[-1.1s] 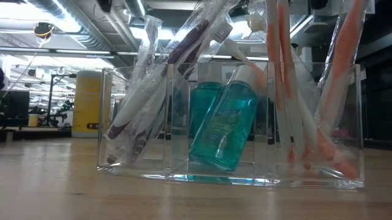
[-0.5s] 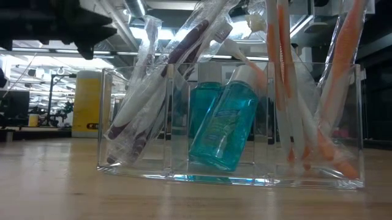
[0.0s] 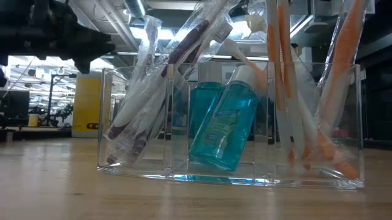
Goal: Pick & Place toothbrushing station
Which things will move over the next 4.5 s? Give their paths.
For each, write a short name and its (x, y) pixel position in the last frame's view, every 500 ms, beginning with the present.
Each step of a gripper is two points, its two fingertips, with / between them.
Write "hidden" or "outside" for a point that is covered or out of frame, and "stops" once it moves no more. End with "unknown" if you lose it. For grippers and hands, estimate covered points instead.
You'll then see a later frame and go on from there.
left gripper: (111, 38)/(115, 47) (111, 46)/(115, 57) stops
right gripper: outside outside (314, 27)/(308, 7) (331, 40)/(327, 35) (348, 54)/(346, 62) (349, 64)/(348, 72) stops

